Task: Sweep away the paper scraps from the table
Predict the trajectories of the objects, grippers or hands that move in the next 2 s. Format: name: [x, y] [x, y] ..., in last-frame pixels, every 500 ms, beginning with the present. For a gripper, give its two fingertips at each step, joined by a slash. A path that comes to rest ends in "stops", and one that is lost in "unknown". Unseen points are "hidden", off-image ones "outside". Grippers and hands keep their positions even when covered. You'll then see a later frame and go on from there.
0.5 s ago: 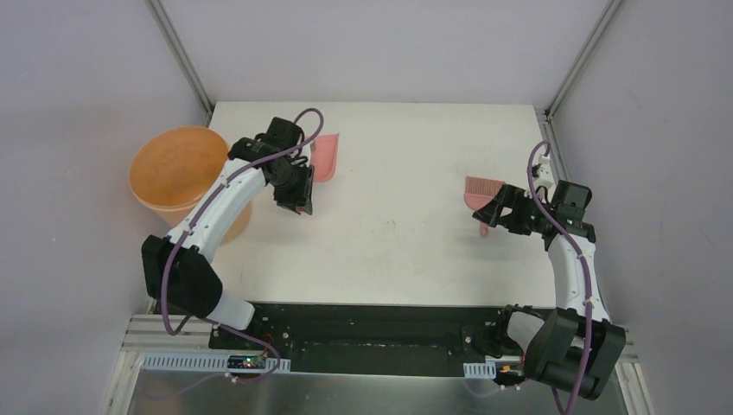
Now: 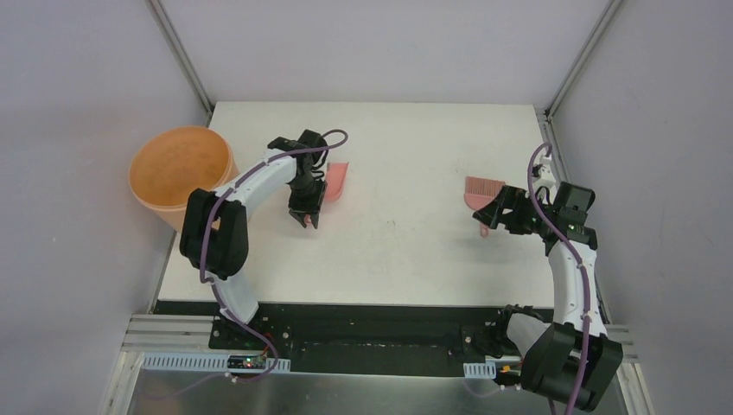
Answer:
robot's left gripper: [310, 224]/[317, 225] [315, 226]/[323, 227] [315, 223]/[326, 224] [301, 200]/[333, 210] [299, 193]/[332, 203]
robot's right gripper: [475, 213]/[498, 217] [474, 214]/[498, 218] [474, 215]/[497, 219] [463, 212]/[487, 216] [457, 193]/[484, 194]

